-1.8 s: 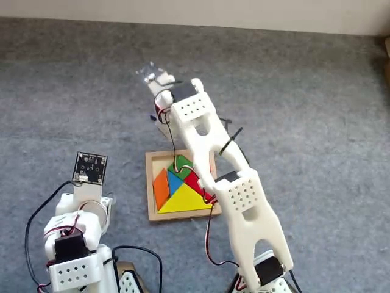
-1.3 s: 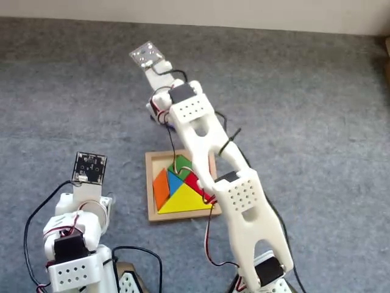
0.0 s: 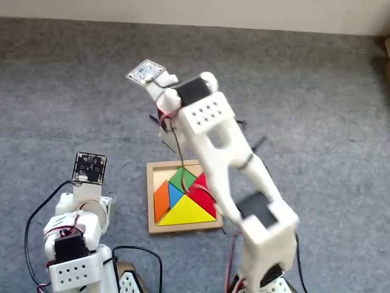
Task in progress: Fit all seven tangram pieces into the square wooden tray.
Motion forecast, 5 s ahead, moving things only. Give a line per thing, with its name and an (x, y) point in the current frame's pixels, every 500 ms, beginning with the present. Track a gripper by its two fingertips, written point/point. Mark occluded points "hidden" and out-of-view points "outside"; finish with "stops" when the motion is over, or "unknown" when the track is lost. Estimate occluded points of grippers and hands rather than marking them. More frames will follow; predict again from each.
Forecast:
purple triangle piece: (167, 120) (167, 120) (167, 120) (167, 120) (167, 120) (165, 121) (146, 128) (126, 136) (117, 136) stops
left gripper: (102, 204)/(93, 203) (97, 193)/(87, 191) (111, 173)/(96, 167) (149, 142)/(135, 132) (167, 126)/(156, 118) (175, 122)/(163, 115) (153, 126)/(144, 120) (132, 132)/(123, 127) (103, 122)/(93, 114) (104, 140)/(95, 123) (111, 160)/(104, 135)
right gripper: (175, 153)/(188, 145) (224, 183)/(238, 176) (256, 211)/(268, 207) (263, 208)/(274, 207) stops

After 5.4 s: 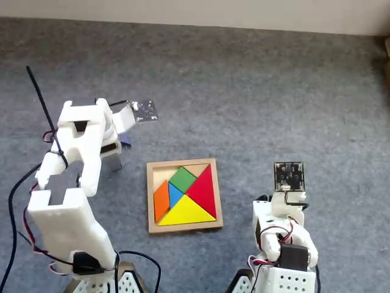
purple triangle piece: (116, 136) (116, 136) (116, 136) (116, 136) (116, 136) (116, 136) (116, 140) (116, 146) (117, 153) stops
left gripper: (116, 170)/(110, 138) (116, 169)/(110, 139) (112, 171)/(105, 144) (107, 173)/(101, 149) (114, 163)/(106, 142) (121, 153)/(111, 135) (124, 151)/(114, 135) (123, 153)/(115, 140) (121, 156)/(116, 144) (122, 158)/(116, 145) (120, 156)/(114, 145)

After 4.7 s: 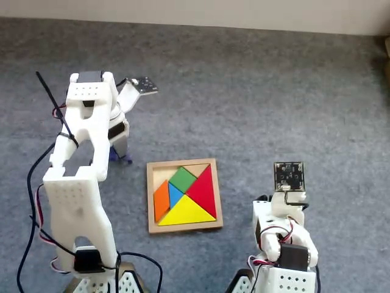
purple triangle piece: (117, 154) (117, 154) (117, 154) (117, 154) (117, 154) (117, 154) (118, 156) (119, 158) (119, 159) (119, 162) (120, 163)
left gripper: (122, 157)/(116, 145) (118, 155)/(113, 145) (117, 159)/(111, 149) (119, 161)/(112, 150) (125, 161)/(115, 147) (128, 158)/(118, 144) (128, 160)/(119, 146) (128, 161)/(120, 147) (130, 165)/(121, 149) (127, 170)/(119, 153) (123, 176)/(115, 157)

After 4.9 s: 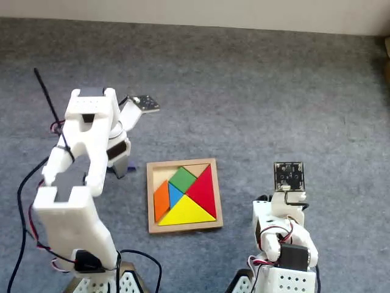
purple triangle piece: (120, 163) (120, 163) (120, 163) (122, 160) (124, 158) (123, 157) (121, 157) (113, 157) hidden hidden (110, 165)
left gripper: (122, 177)/(115, 158) (129, 172)/(118, 154) (129, 176)/(119, 154) (129, 172)/(120, 152) (129, 168)/(121, 150) (130, 165)/(123, 150) (126, 164)/(121, 150) (118, 164)/(113, 151) (114, 171)/(109, 157) (112, 181)/(105, 167) (121, 182)/(108, 163)

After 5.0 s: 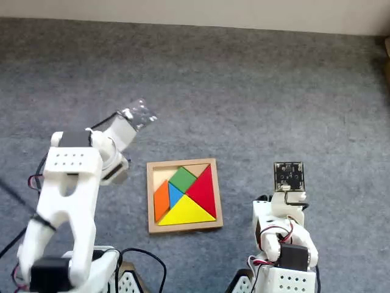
purple triangle piece: (110, 165) (110, 165) (109, 164) (107, 166) (126, 175) (156, 180) (161, 171) (162, 174) stops
left gripper: (121, 182)/(108, 163) (119, 175)/(107, 156) (117, 171)/(107, 156) (115, 174)/(105, 158) (135, 183)/(124, 167) (166, 188)/(155, 173) (171, 178)/(161, 165) (171, 178)/(160, 164) (167, 178)/(155, 164) (162, 178)/(150, 164) (158, 177)/(145, 164)

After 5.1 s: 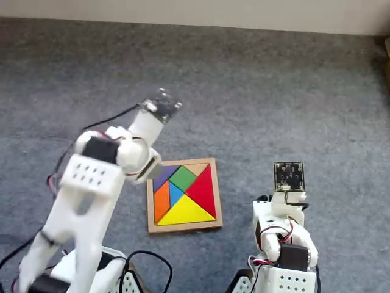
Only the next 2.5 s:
left gripper: (157, 176)/(144, 164) (138, 187)/(126, 178) (117, 204)/(106, 199) (123, 208)/(113, 203) (123, 213)/(112, 208) (120, 218)/(110, 214)

